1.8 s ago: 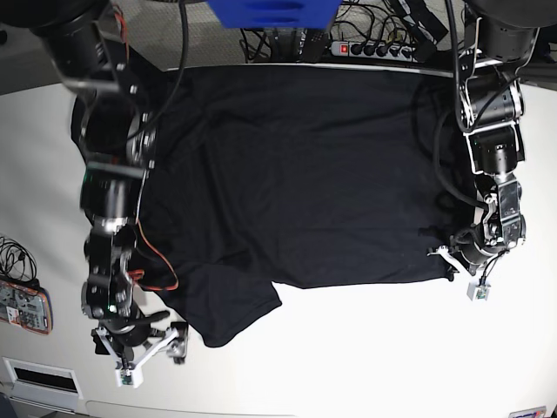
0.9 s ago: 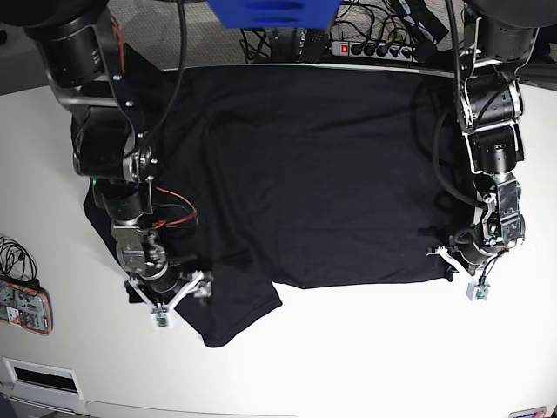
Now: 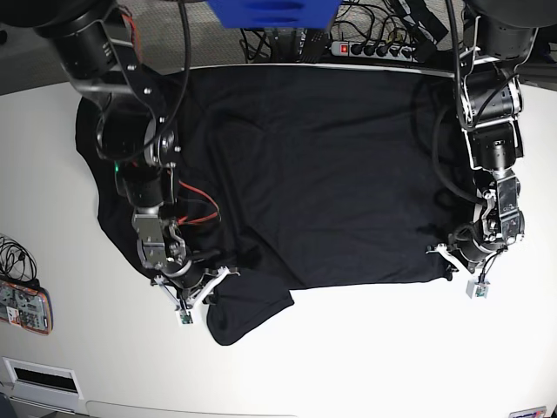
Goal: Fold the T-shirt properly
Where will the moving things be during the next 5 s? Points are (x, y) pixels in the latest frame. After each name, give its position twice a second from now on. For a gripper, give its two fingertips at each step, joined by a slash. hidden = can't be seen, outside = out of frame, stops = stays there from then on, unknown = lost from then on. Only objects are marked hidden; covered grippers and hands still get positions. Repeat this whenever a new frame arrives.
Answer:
black T-shirt: (264, 183) (259, 181) (268, 179) (265, 186) (265, 165) (264, 159) (262, 153) (260, 148) (259, 146) (259, 143) (259, 141)
robot's left gripper: (435, 263)/(434, 263) (437, 251)/(436, 251) (476, 269)/(475, 269) (472, 260)/(471, 260) (478, 226)/(477, 226) (472, 204)/(471, 204) (470, 186)/(469, 185) (461, 172)/(460, 171) (460, 163)/(459, 163) (484, 156)/(482, 156) (479, 146)/(478, 146)
robot's right gripper: (204, 281)/(203, 281) (186, 274)/(185, 274) (166, 295)/(164, 295) (145, 299)/(144, 299) (126, 254)/(124, 254) (122, 242)/(120, 242) (125, 218)/(123, 219) (128, 200)/(126, 200) (132, 173)/(130, 173) (120, 166)/(119, 166) (123, 150)/(118, 150)

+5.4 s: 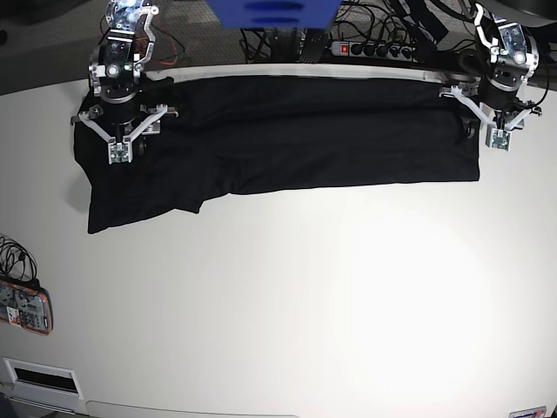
black T-shirt: (259, 139) (259, 139) (262, 150) (265, 161) (272, 175) (278, 186) (276, 183) stops
robot's left gripper: (492, 146)/(471, 143) (480, 181)/(458, 177) (439, 171)/(419, 168) (444, 184)/(425, 182) (459, 203)/(441, 202) (465, 202)/(446, 200) (515, 206)/(495, 206) (526, 181)/(511, 183) (513, 163)/(500, 165) (496, 170)/(483, 173) (515, 157)/(499, 160)
robot's right gripper: (131, 140)/(105, 140) (118, 154)/(92, 153) (137, 172)/(112, 170) (150, 169)/(127, 166) (160, 208)/(137, 205) (168, 208)/(142, 208) (185, 206)/(156, 210) (233, 198)/(203, 206) (231, 188)/(202, 197) stops

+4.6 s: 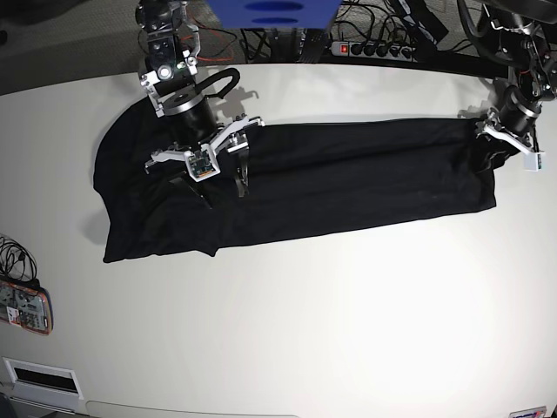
black T-shirt: (275, 181) (275, 181) (275, 181) (275, 181) (275, 181) (275, 181) (276, 181) (276, 181) (285, 182) (299, 183) (311, 185)
robot's left gripper: (493, 170)/(479, 173) (524, 158)/(506, 161) (506, 164)/(490, 168) (513, 169)/(498, 174) (512, 169)/(498, 174) (495, 176)/(480, 182) (476, 179)/(462, 183) (469, 177)/(468, 177) (485, 182)/(484, 182) (516, 188)/(514, 189) (491, 211)/(490, 211)
robot's right gripper: (229, 188)/(200, 197) (229, 187)/(200, 197) (229, 188)/(200, 197) (220, 189)/(191, 197) (220, 189)/(191, 197) (220, 189)/(191, 197) (220, 189)/(191, 197) (220, 189)/(191, 197) (220, 189)/(191, 197) (221, 178)/(192, 187) (221, 178)/(192, 186)

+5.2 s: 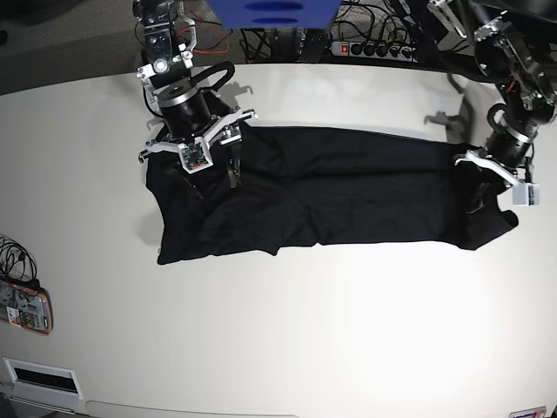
black T-shirt: (315, 186) (298, 186) (284, 185) stops
robot's left gripper: (477, 216)/(475, 216) (400, 226)/(398, 225) (364, 221)/(363, 221) (350, 219)/(336, 213) (334, 220)/(319, 212) (397, 238)/(378, 228) (485, 236)/(464, 231) (517, 219)/(495, 216) (516, 217)/(495, 213) (516, 215)/(494, 212) (513, 207)/(493, 205)
robot's right gripper: (221, 178)/(192, 186) (221, 178)/(192, 186) (218, 177)/(189, 186) (218, 177)/(189, 186) (185, 180)/(157, 185) (161, 189)/(131, 192) (134, 239)/(103, 237) (143, 225)/(107, 223) (156, 213)/(118, 207) (175, 203)/(137, 200) (190, 203)/(159, 194)

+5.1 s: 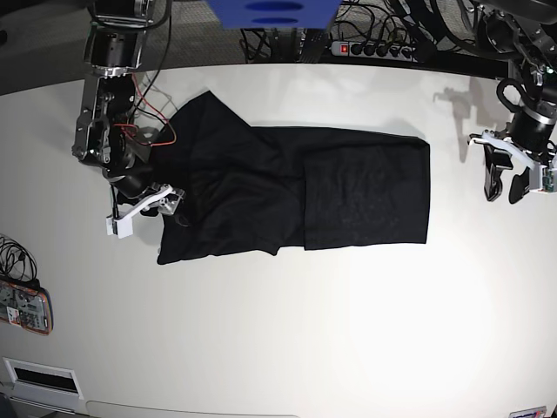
black T-shirt: (283, 185) (283, 184) (283, 184) (273, 184) (247, 189) (238, 197) (260, 197) (286, 196) (290, 194) (297, 193) (298, 193)
robot's left gripper: (513, 207)/(493, 205) (513, 207)/(493, 205) (513, 207)/(493, 205) (513, 207)/(493, 205) (513, 207)/(493, 205) (511, 205)/(490, 203) (509, 200)/(489, 198) (504, 201)/(483, 198) (503, 198)/(483, 195) stops
robot's right gripper: (191, 203)/(160, 194) (220, 198)/(187, 194) (209, 191)/(199, 189) (205, 189)/(202, 188) (151, 196)/(147, 196) (152, 220)/(148, 221) (213, 245)/(210, 247) (273, 220)/(270, 222) (281, 199)/(278, 200) (303, 196)/(299, 197) (324, 181)/(304, 194)

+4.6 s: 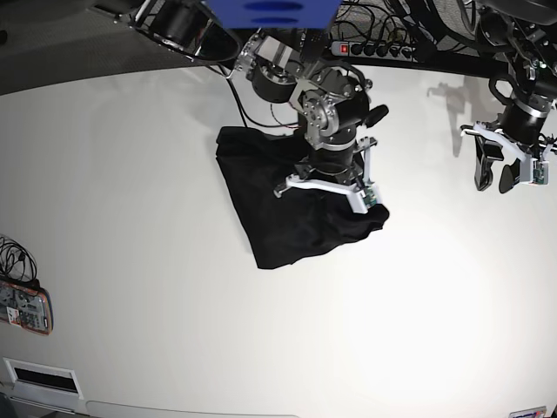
robot's left gripper: (502, 198)/(482, 195) (501, 193)/(481, 189) (501, 188)/(481, 185) (501, 188)/(481, 185) (504, 184)/(483, 181) (504, 184)/(483, 181) (504, 186)/(483, 183) (504, 187)/(484, 184) (494, 189)/(473, 184) (494, 189)/(473, 184) (484, 188)/(464, 183)
robot's right gripper: (309, 195)/(305, 197) (335, 175)/(305, 193) (384, 160)/(336, 187) (373, 179)/(321, 200) (367, 180)/(331, 195) (337, 198)/(335, 198) (326, 241)/(325, 241) (346, 211)/(345, 212) (374, 203)/(350, 216) (317, 215)/(289, 222) (267, 150)/(241, 156)

